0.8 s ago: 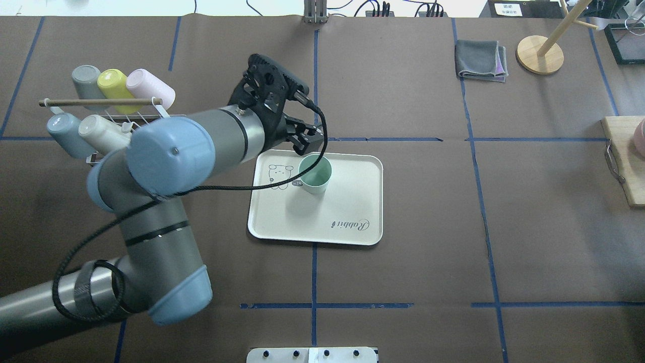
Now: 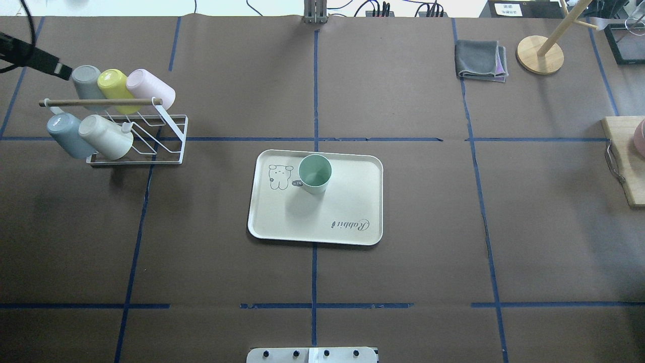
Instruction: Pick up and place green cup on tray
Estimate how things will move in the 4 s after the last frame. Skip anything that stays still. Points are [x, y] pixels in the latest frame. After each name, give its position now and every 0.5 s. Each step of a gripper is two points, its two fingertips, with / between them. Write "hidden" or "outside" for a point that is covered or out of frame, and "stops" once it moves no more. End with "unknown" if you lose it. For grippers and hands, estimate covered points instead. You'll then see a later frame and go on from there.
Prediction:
robot's left gripper: [22, 62]/[62, 76] outside outside outside outside outside stops

